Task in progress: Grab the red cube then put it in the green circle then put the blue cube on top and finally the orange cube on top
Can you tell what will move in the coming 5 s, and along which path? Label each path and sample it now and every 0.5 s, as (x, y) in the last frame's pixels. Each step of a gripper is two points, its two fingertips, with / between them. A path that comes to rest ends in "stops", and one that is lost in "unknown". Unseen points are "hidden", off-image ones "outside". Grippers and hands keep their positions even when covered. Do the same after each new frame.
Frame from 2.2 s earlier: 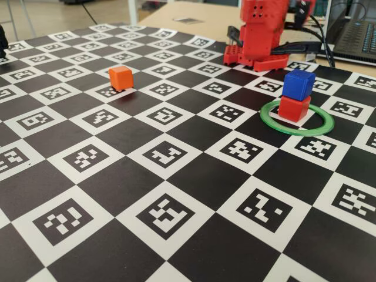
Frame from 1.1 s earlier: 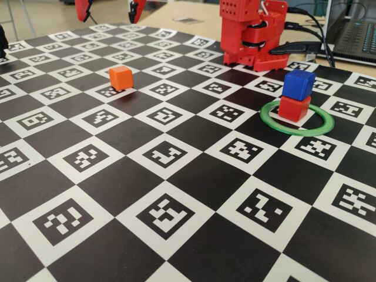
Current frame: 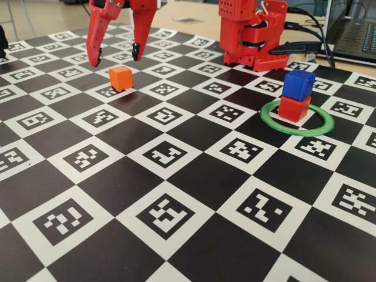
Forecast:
orange cube: (121, 78) (121, 78) (121, 78) (121, 78) (121, 78) (121, 78) (121, 78) (121, 75) (122, 68) (139, 29) (175, 4)
red robot gripper: (95, 66)/(137, 61) (98, 85)/(139, 77) (99, 89)/(139, 81) (96, 90)/(138, 82) (93, 89)/(136, 83) (92, 88)/(135, 83) (98, 88)/(135, 83) (107, 86)/(135, 80) (109, 79)/(134, 73) (124, 40)/(151, 36) (159, 15)/(186, 11)

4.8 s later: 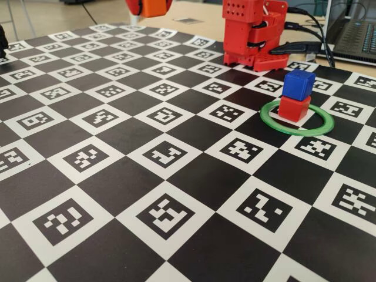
orange cube: (153, 5) (209, 3) (240, 7) (271, 11) (296, 17) (311, 26) (313, 36) (310, 45) (306, 52) (305, 56) (304, 59)
red robot gripper: (136, 15)/(165, 12) (193, 15)/(219, 10) (226, 20)/(249, 15) (259, 25)/(279, 19) (285, 31)/(302, 26) (300, 41)/(317, 35) (303, 50)/(317, 44) (301, 59)/(314, 53) (298, 67)/(310, 60) (297, 70)/(310, 63) (296, 74)/(309, 66)

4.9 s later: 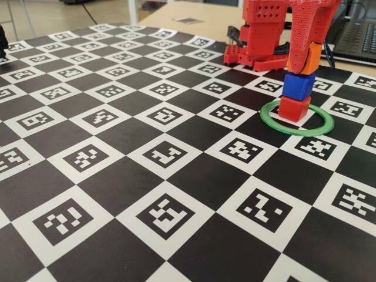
red robot gripper: (296, 73)/(309, 66) (295, 75)/(309, 67) (296, 76)/(309, 68) (294, 78)/(310, 68) (290, 77)/(311, 64) (292, 50)/(313, 44) (264, 17)/(275, 16) (211, 18)/(214, 18) (174, 35)/(176, 35) (173, 51)/(174, 50) (189, 66)/(188, 66)

